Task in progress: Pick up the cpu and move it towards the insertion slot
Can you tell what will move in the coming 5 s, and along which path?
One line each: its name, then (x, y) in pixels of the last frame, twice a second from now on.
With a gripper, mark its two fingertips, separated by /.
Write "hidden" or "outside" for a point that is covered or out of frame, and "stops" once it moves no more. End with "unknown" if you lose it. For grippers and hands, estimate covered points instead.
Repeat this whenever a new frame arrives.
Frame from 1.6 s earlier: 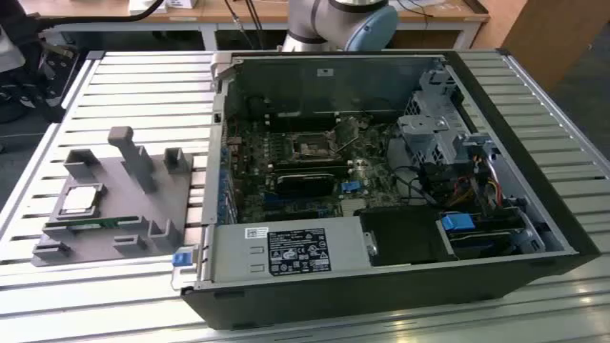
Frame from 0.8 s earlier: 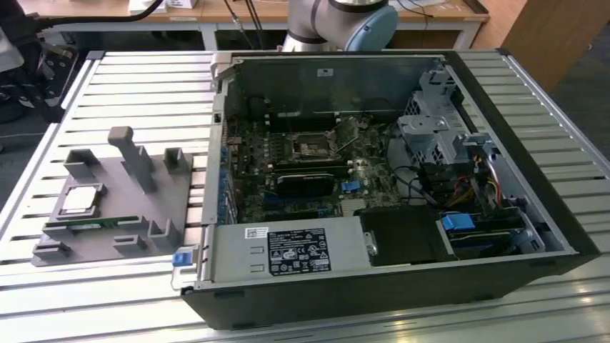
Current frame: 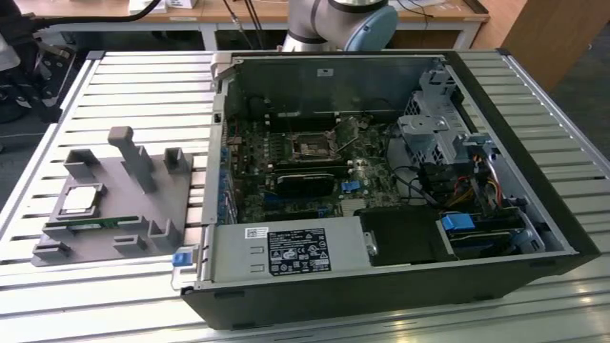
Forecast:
gripper: (52, 117)/(52, 117) (50, 117)/(50, 117) (49, 117)/(48, 117) (47, 117)/(46, 117) (45, 117)/(44, 117) (43, 117)/(42, 117) (40, 118)/(39, 118) (37, 119)/(37, 119) stops

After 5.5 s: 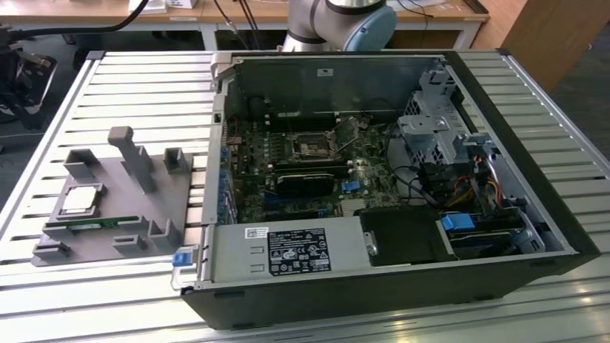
gripper: (36, 124)/(36, 124) (37, 125)/(36, 125) (38, 126)/(37, 126) (38, 128)/(38, 128) (39, 130)/(38, 130) (39, 132)/(39, 132) (39, 134)/(39, 134) (40, 136)/(40, 136) (41, 138)/(40, 138) stops

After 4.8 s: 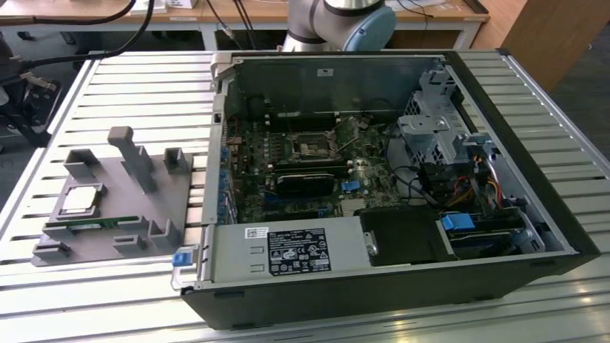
gripper: (42, 142)/(41, 142) (42, 144)/(42, 144) (43, 146)/(42, 146) (44, 149)/(44, 149) (45, 150)/(45, 150) (52, 152)/(41, 152) (61, 152)/(32, 153) (67, 152)/(26, 154) (70, 153)/(23, 155) stops

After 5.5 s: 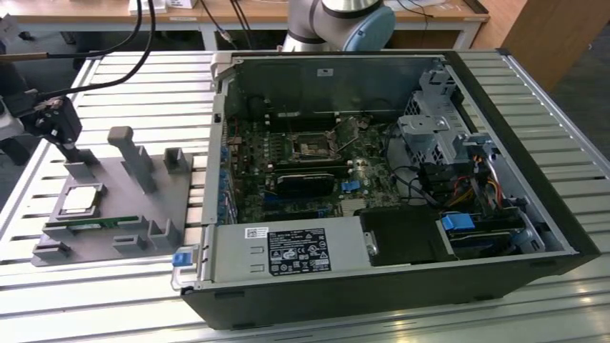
gripper: (71, 157)/(25, 160) (74, 159)/(24, 162) (78, 162)/(24, 165) (81, 165)/(28, 168) (82, 164)/(30, 167) (84, 168)/(32, 172) (86, 171)/(35, 175) (88, 175)/(38, 178) stops

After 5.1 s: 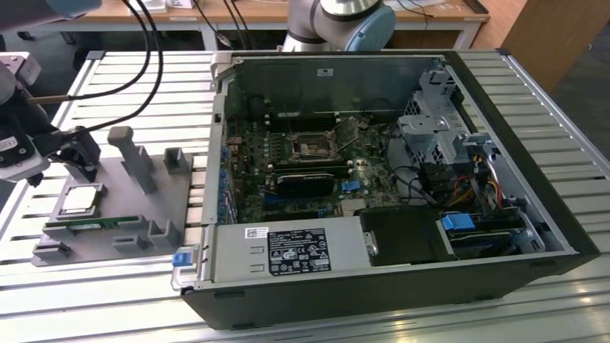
gripper: (90, 177)/(40, 180) (91, 178)/(41, 181) (91, 179)/(41, 182) (91, 180)/(42, 183) (92, 181)/(42, 184) (92, 181)/(43, 185) (93, 183)/(45, 187) (95, 186)/(47, 190) (96, 189)/(48, 193) (98, 191)/(50, 195) (99, 193)/(52, 197)

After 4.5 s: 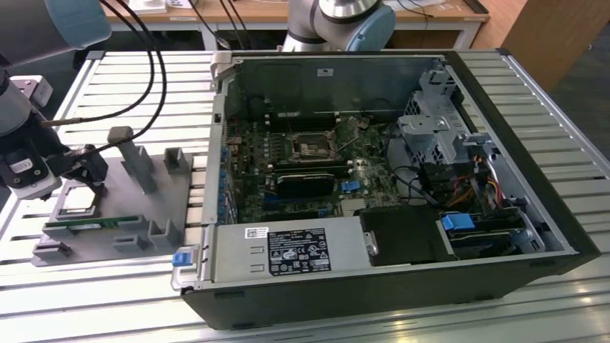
gripper: (98, 191)/(50, 195) (99, 193)/(52, 197) (97, 196)/(58, 198) (98, 197)/(59, 200) stops

